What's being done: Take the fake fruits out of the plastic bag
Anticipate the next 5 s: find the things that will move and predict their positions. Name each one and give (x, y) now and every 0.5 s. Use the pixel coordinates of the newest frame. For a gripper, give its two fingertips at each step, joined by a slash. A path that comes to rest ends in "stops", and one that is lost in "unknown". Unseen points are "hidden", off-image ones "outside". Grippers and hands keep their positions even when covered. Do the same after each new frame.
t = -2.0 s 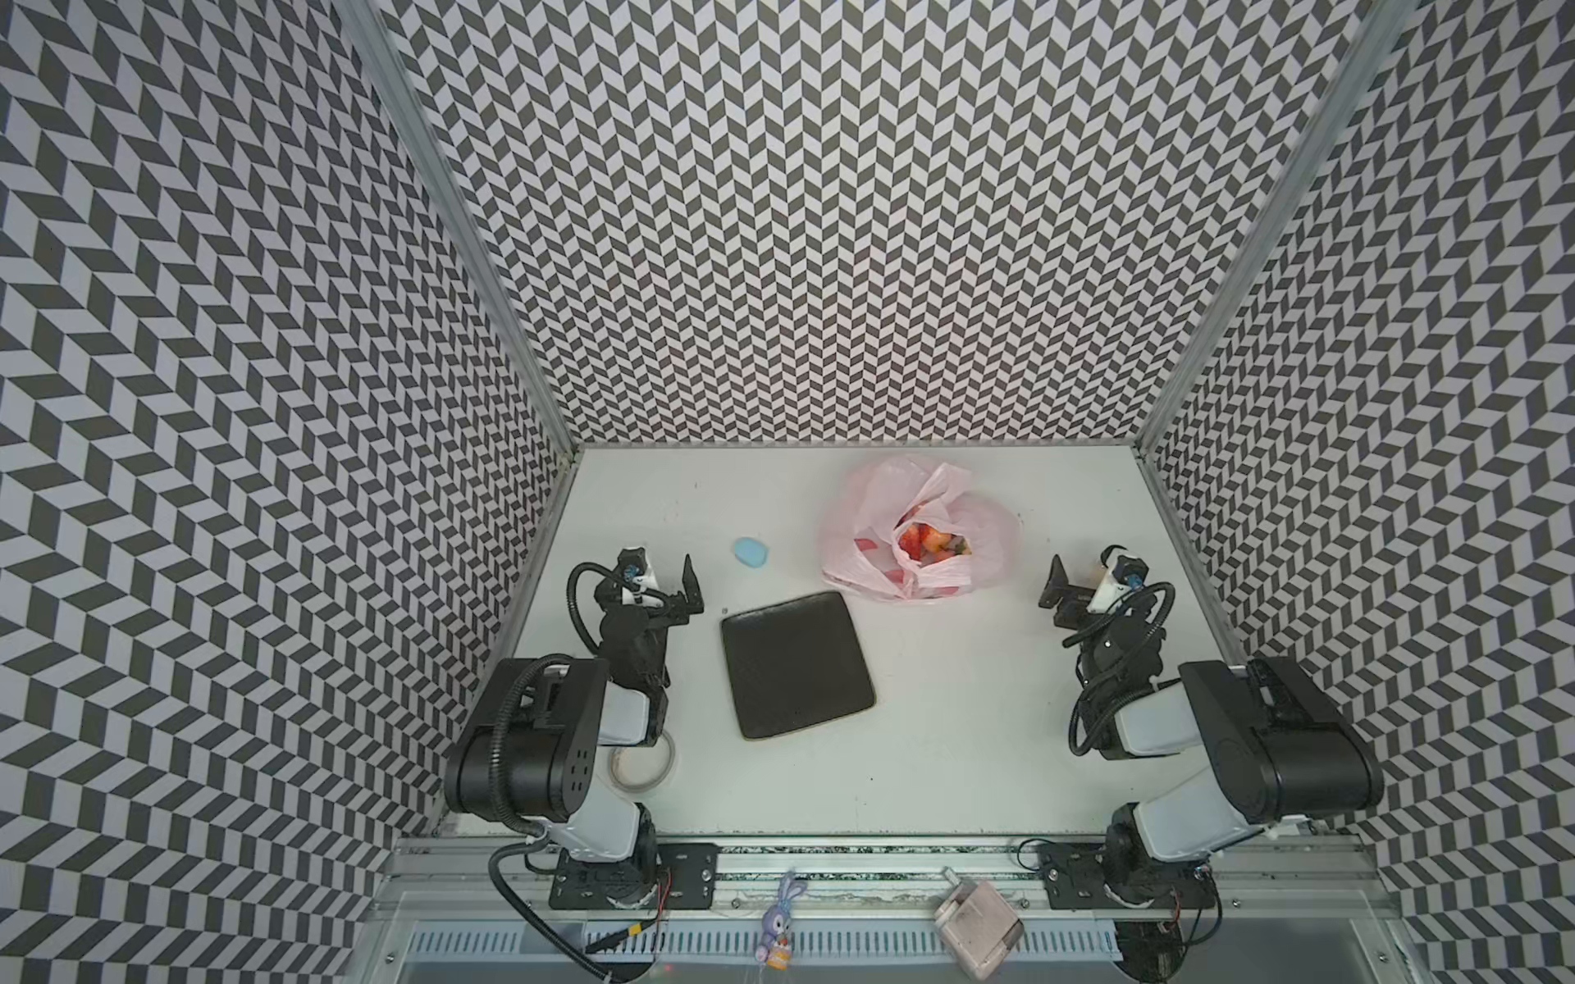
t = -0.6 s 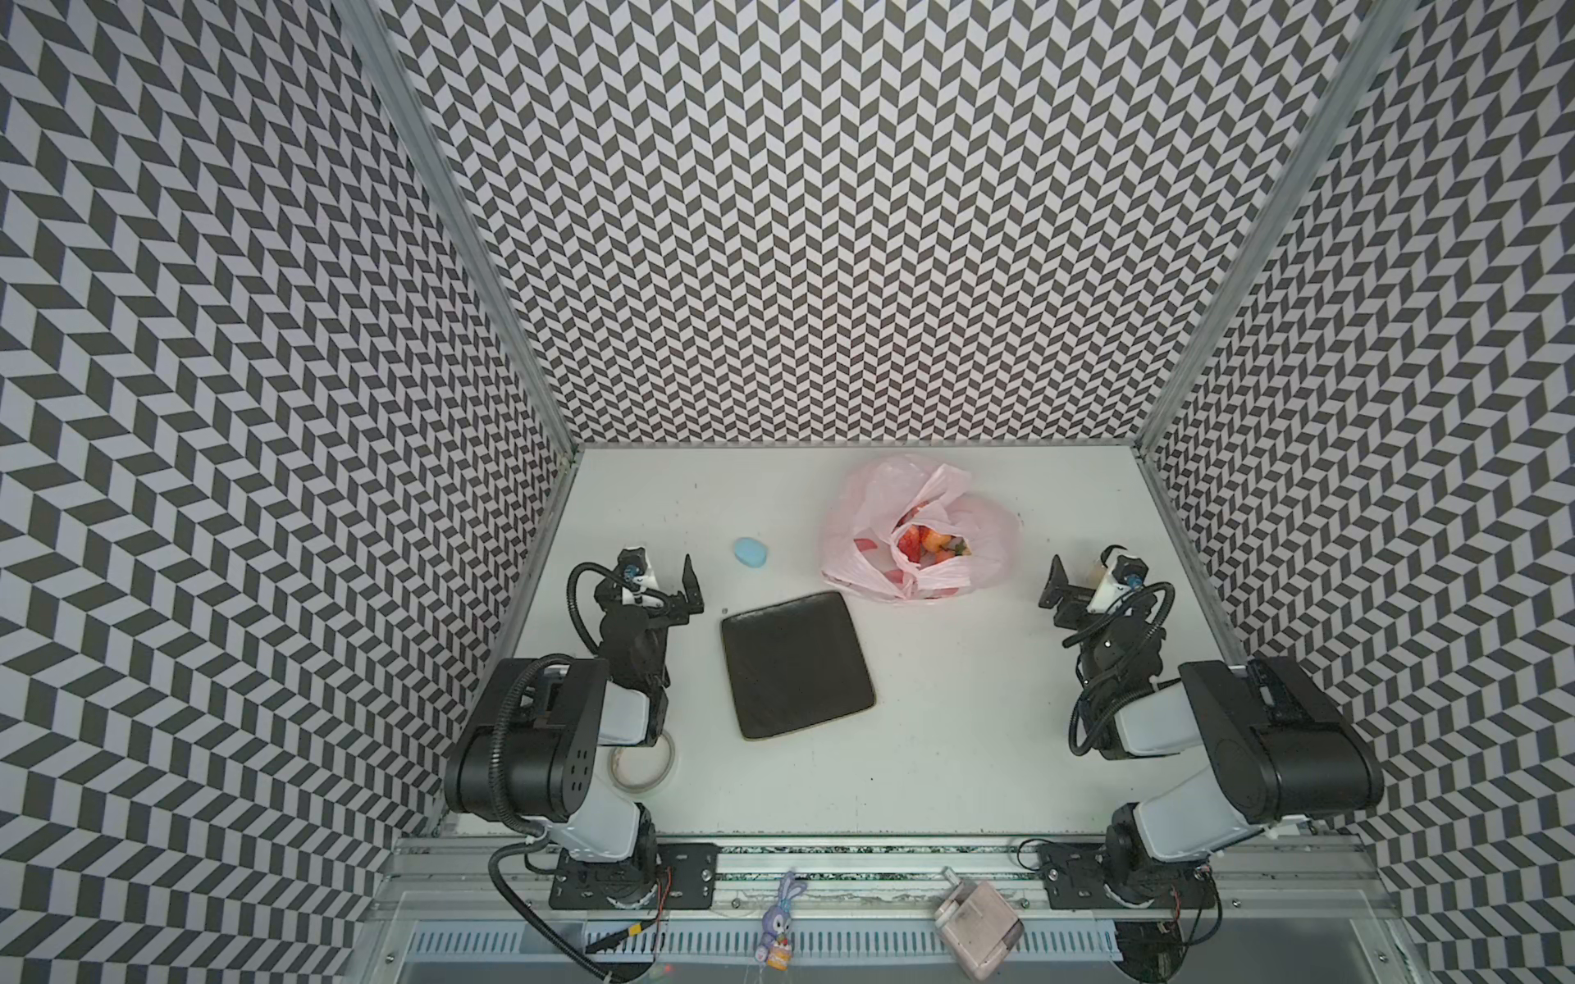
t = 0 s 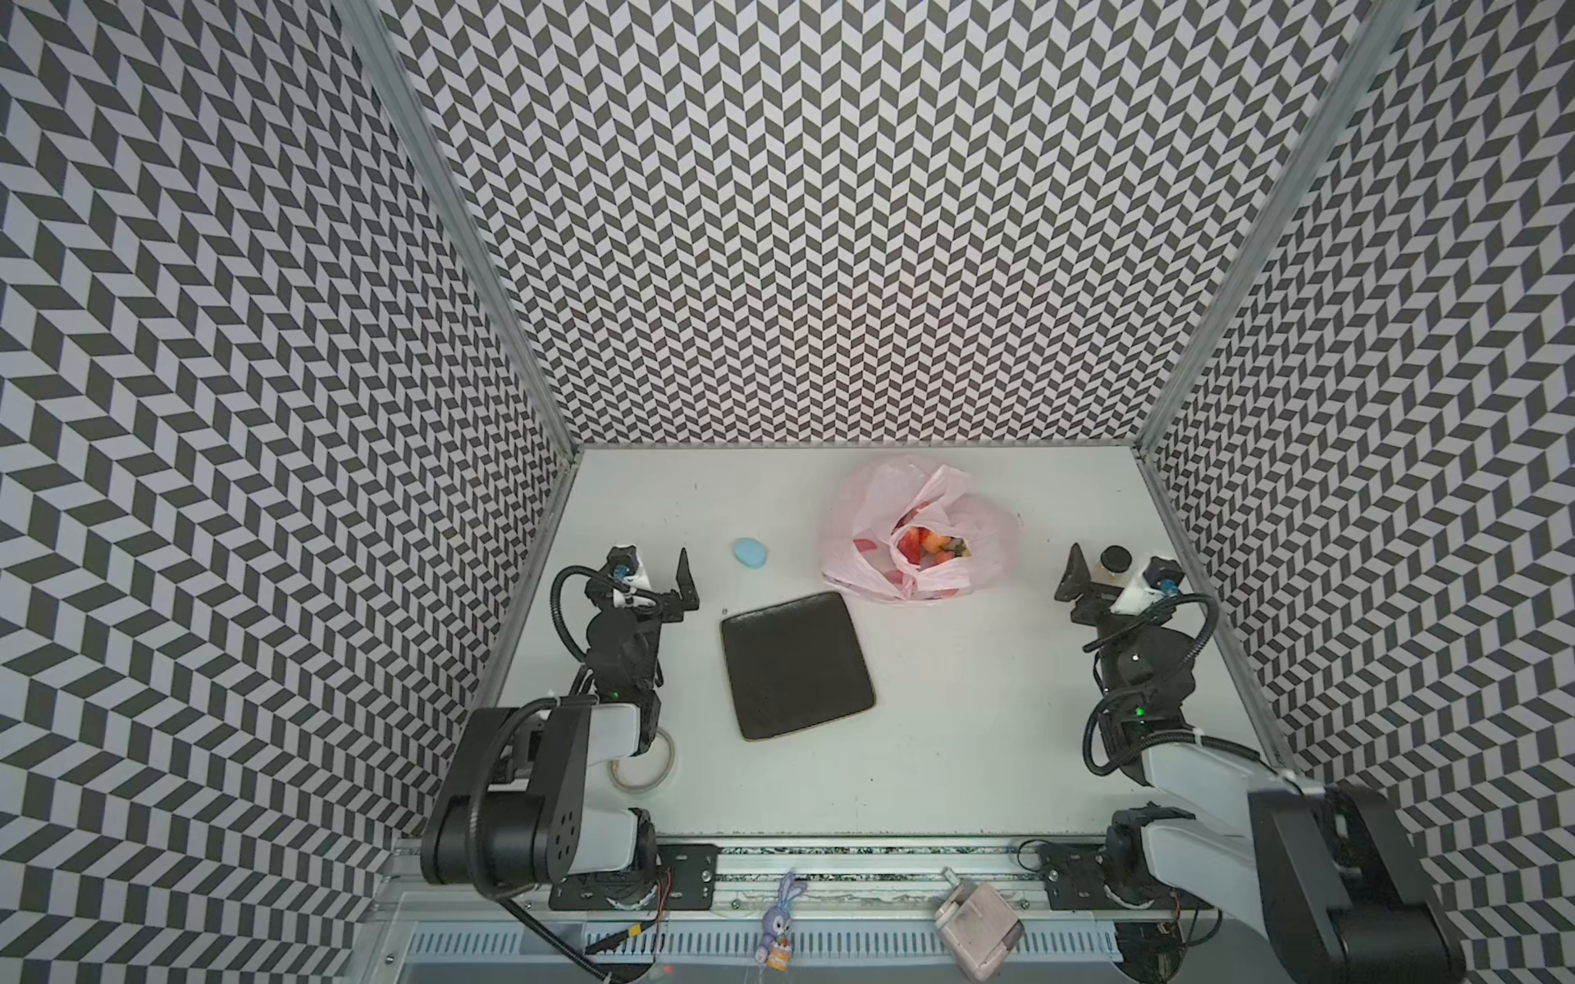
left gripper: (625, 551)/(684, 546) (711, 504)/(773, 534) (758, 517)/(797, 555) (805, 529)/(822, 576) (860, 539)/(860, 573) (871, 545)/(869, 567) (871, 530)/(863, 566) (866, 534)/(859, 566) (867, 538)/(862, 565) (870, 545)/(867, 564) (867, 541)/(869, 552)
right gripper: (1075, 544)/(1134, 558) (1061, 507)/(1130, 504) (986, 519)/(1036, 510) (911, 531)/(942, 515) (925, 536)/(941, 526) (945, 542)/(955, 537) (940, 559)/(949, 553) (938, 563)/(948, 556) (940, 563)/(950, 556) (940, 563)/(950, 556) (949, 553)/(959, 547)

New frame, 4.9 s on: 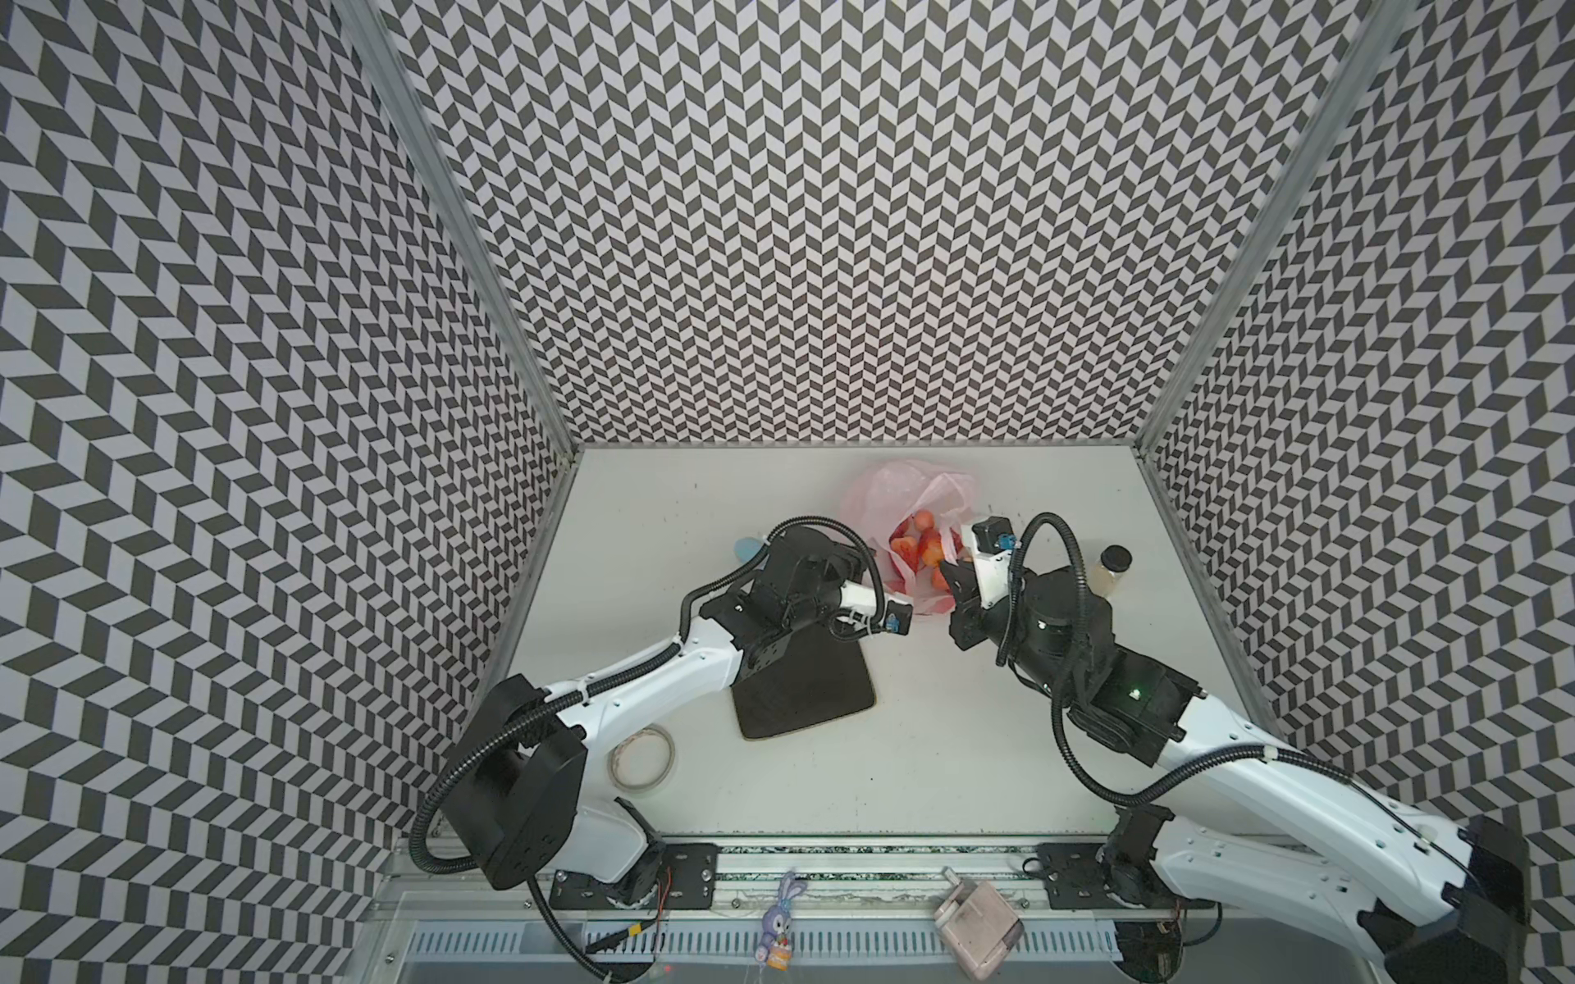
pink plastic bag: (916, 539) (925, 537) (894, 551) (891, 547) (901, 527) (906, 519) (913, 553) (911, 551) (911, 556) (925, 576) (933, 584)
fake strawberry: (908, 553) (905, 566) (901, 568) (901, 566) hidden hidden (891, 576) (891, 576) (886, 577) (883, 590) (879, 601)
fake strawberry: (930, 556) (921, 563) (874, 573) (874, 571) hidden hidden (911, 593) (911, 593) hidden hidden (910, 604)
fake strawberry: hidden (889, 545) (854, 549) (854, 551) hidden hidden (859, 563) (861, 566) (858, 569) hidden hidden
fake strawberry: (920, 529) (943, 539) (925, 552) (925, 553) hidden hidden (901, 549) (901, 549) (899, 547) (906, 559) hidden
left gripper: (871, 551)/(871, 563) (846, 510)/(853, 519) (810, 511)/(818, 514) (842, 487)/(852, 492) (843, 425)/(853, 430) (847, 391)/(856, 396) (842, 497)/(851, 502) (842, 497)/(851, 502) (831, 509)/(839, 514) (824, 554)/(831, 560) (823, 580)/(830, 587)
right gripper: (940, 563)/(950, 556) (972, 526)/(981, 524) (955, 538)/(963, 535) (946, 531)/(956, 528) (986, 467)/(996, 464) (1016, 433)/(1026, 430) (997, 526)/(1009, 526) (1034, 430)/(1088, 423) (930, 529)/(959, 518) (893, 592)/(911, 575) (887, 581)/(904, 564)

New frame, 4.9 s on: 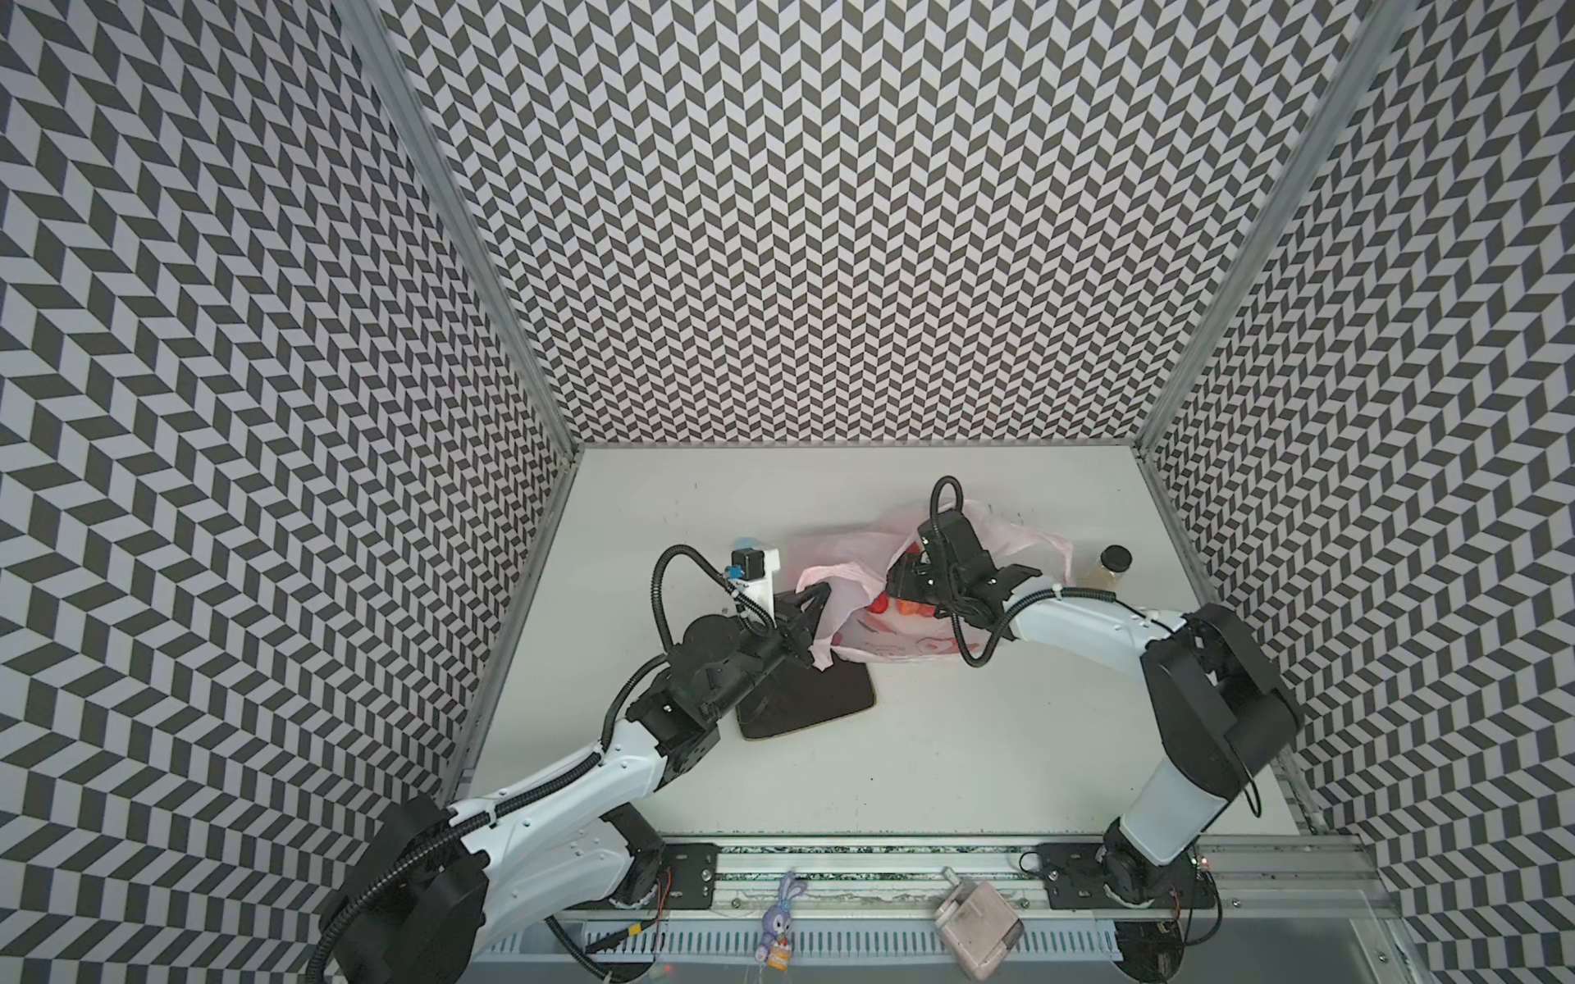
pink plastic bag: (935, 585) (925, 578) (918, 576) (973, 565) (977, 562) (967, 561) (967, 559) (963, 563) (962, 562) (963, 565) (974, 578)
fake strawberry: (881, 603) (871, 595) (876, 595) (938, 589) (940, 567) (928, 541) (842, 656) (830, 669) stops
fake strawberry: (911, 605) (908, 600) (908, 608) (976, 608) (970, 596) (945, 581) (943, 578) (942, 578) (942, 578) (942, 578) hidden
left gripper: (822, 581)/(829, 588) (827, 576)/(834, 583) (829, 556)/(839, 561) (887, 509)/(895, 516) (880, 494)/(887, 501) (856, 487)/(864, 494) (847, 485)/(855, 492) (842, 491)/(852, 497) (840, 488)/(848, 494) (844, 496)/(851, 504) (867, 537)/(875, 544)
right gripper: (888, 583)/(906, 566) (881, 573)/(898, 556) (881, 576)/(898, 558) (949, 567)/(966, 548) (943, 559)/(964, 541) (918, 551)/(945, 534) (833, 673)/(857, 642) (825, 686)/(835, 647) (842, 662)/(864, 629) (879, 622)/(903, 594) (930, 602)/(944, 577)

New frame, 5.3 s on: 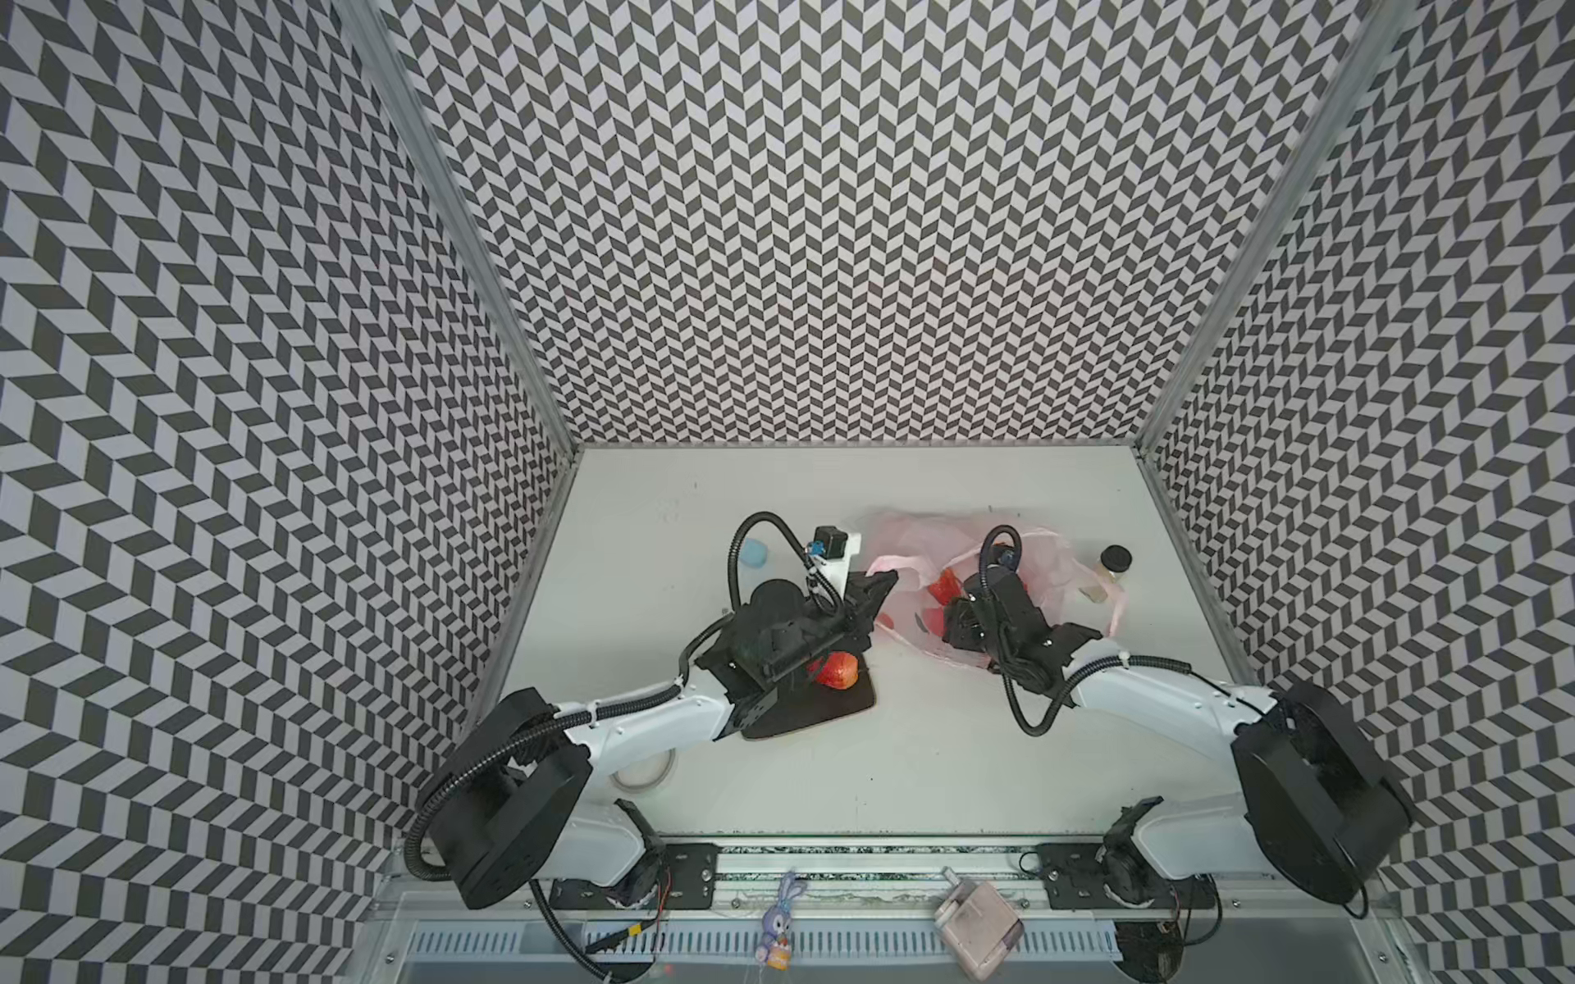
pink plastic bag: (989, 588) (975, 583) (960, 578) (965, 571) (959, 565) (944, 559) (942, 558) (942, 558) (942, 558) (944, 559) (950, 570)
fake strawberry: (940, 620) (939, 617) (938, 615) hidden hidden (856, 667) (819, 694) stops
fake strawberry: (945, 585) hidden hidden hidden hidden (903, 536) stops
left gripper: (891, 571)/(898, 578) (892, 569)/(899, 577) (893, 568)/(901, 576) (886, 551)/(894, 558) (875, 532)/(882, 539) (861, 512)/(868, 519) (855, 510)/(863, 518) (854, 512)/(861, 519) (854, 512)/(861, 519) (857, 515)/(865, 523) (881, 547)/(888, 554)
right gripper: (948, 630)/(960, 605) (927, 613)/(941, 590) (906, 595)/(923, 576) (916, 576)/(933, 560) (893, 609)/(914, 588) (848, 677)/(874, 644) (807, 708)/(830, 678) (792, 714)/(810, 679) (807, 710)/(826, 671) (874, 635)/(917, 611) (924, 602)/(943, 582)

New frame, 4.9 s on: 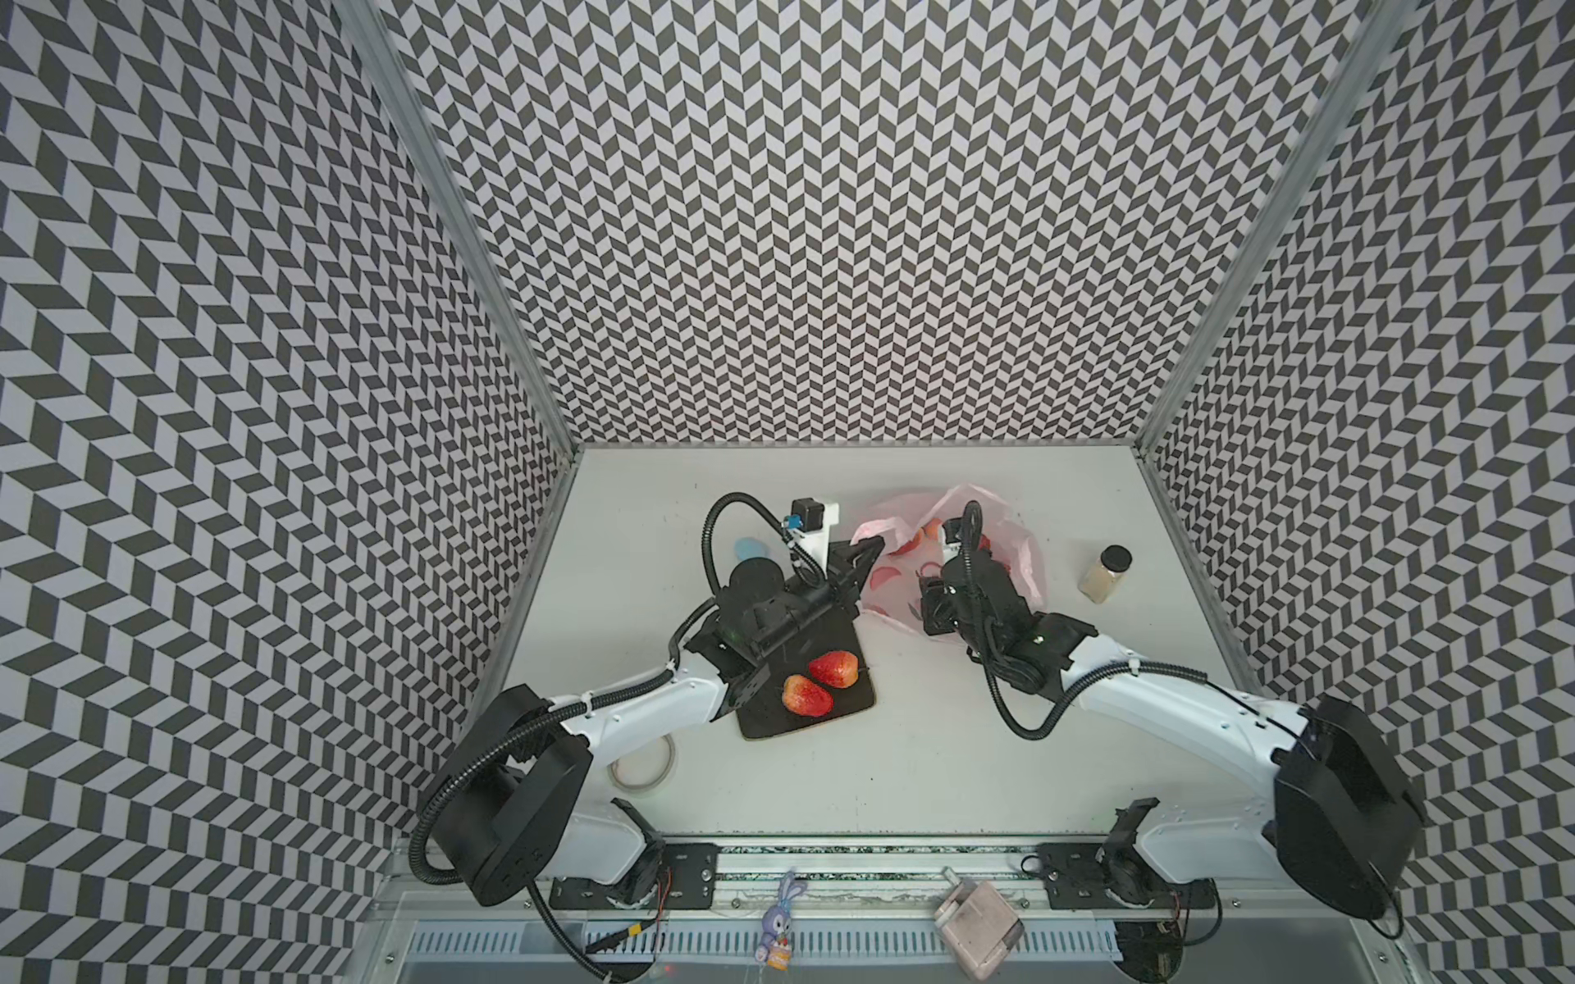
small fake peach: hidden hidden hidden hidden hidden hidden (903, 600) hidden hidden hidden (773, 696)
fake strawberry: (908, 541) hidden hidden hidden hidden (961, 545) (903, 539) stops
left gripper: (876, 536)/(883, 544) (901, 590)/(906, 598) (903, 593)/(911, 600) (906, 590)/(913, 597) (903, 586)/(908, 592) (885, 560)/(893, 567) (859, 507)/(866, 514) (852, 504)/(859, 511) stops
right gripper: (920, 593)/(940, 573) (938, 640)/(952, 615) (933, 598)/(948, 578) (943, 591)/(958, 574) (946, 594)/(961, 577) (941, 592)/(958, 574) (883, 610)/(913, 588) (826, 650)/(853, 628) (769, 690)/(792, 668) (755, 709)/(774, 681) (787, 687)/(807, 653)

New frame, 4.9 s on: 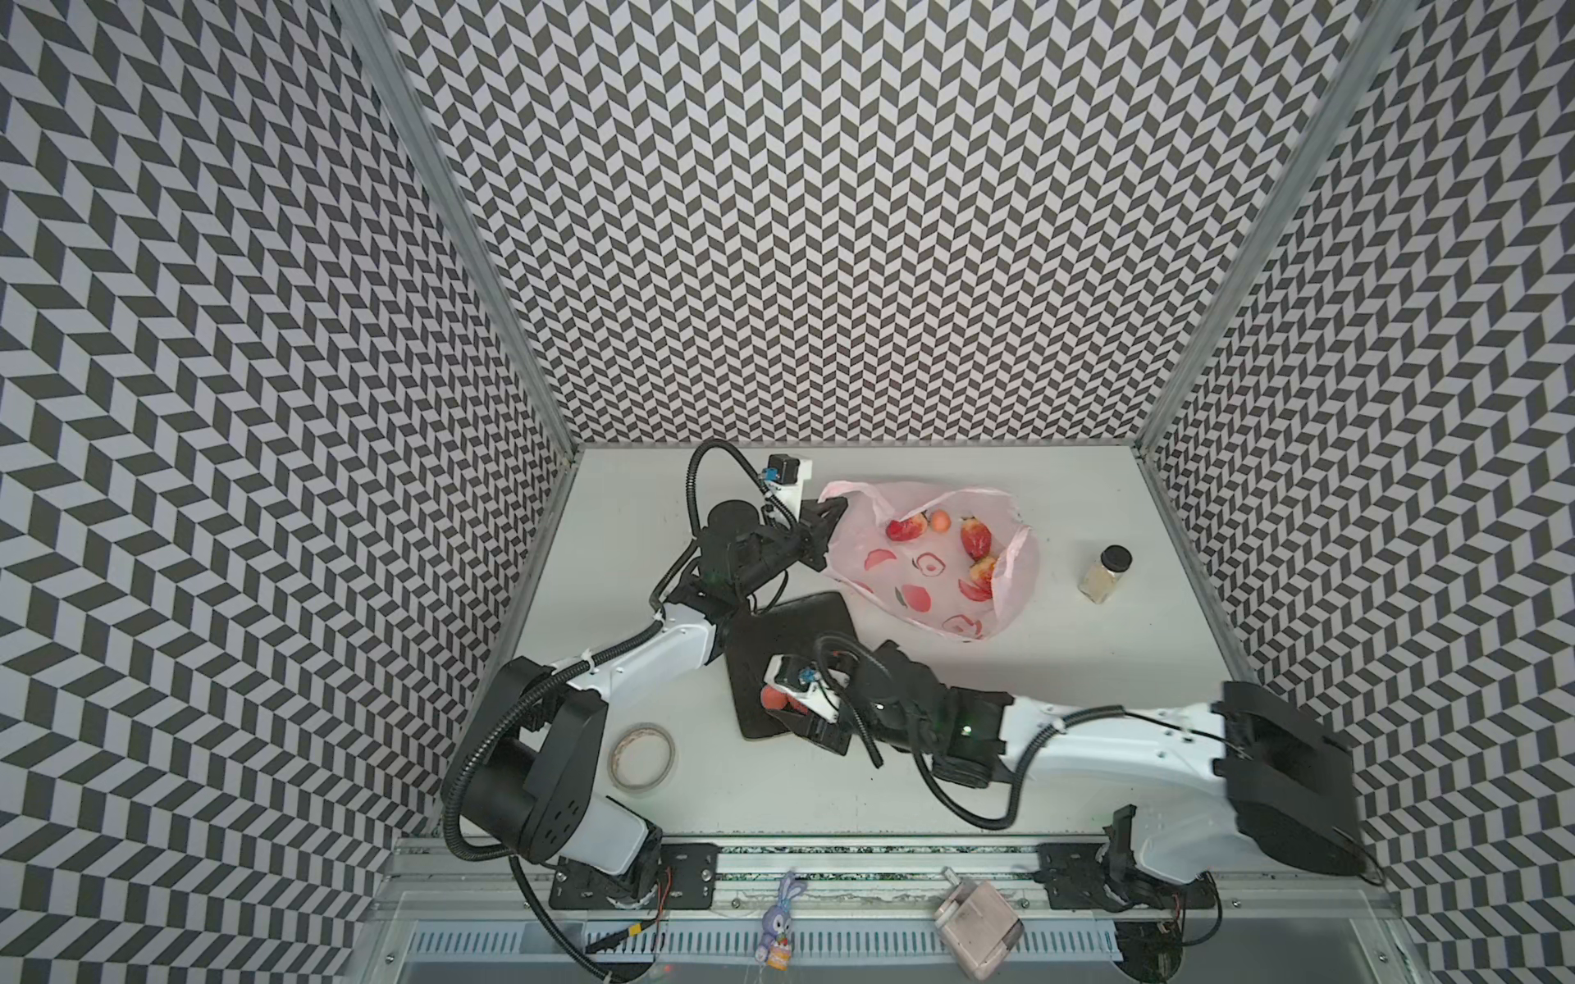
pink plastic bag: (933, 558) (933, 561) (968, 571) (977, 573) (981, 563) (986, 559) (984, 570) (982, 576) (997, 571) stops
fake strawberry: (903, 529) hidden hidden hidden hidden (972, 536) (951, 558) (935, 578) (957, 580) (949, 593) (948, 590)
fake strawberry: (977, 578) hidden hidden hidden hidden hidden hidden hidden hidden hidden (997, 622)
small fake peach: (938, 522) (938, 522) hidden hidden hidden hidden (940, 553) (933, 556) (959, 545) hidden hidden
left gripper: (839, 497)/(847, 504) (842, 514)/(849, 522) (881, 543)/(888, 550) (902, 560)/(910, 568) (906, 563)/(913, 571) (906, 563)/(913, 571) (902, 549)/(910, 556) (906, 529)/(913, 536) (930, 512)/(937, 519) (931, 552)/(938, 559) (930, 568)/(938, 576)
right gripper: (768, 713)/(783, 676) (864, 583)/(903, 561) (934, 589)/(952, 565) (957, 569)/(974, 548) (966, 565)/(983, 544) (971, 566)/(986, 544) (959, 566)/(975, 547) (950, 563)/(970, 549) (974, 576)/(987, 553) stops

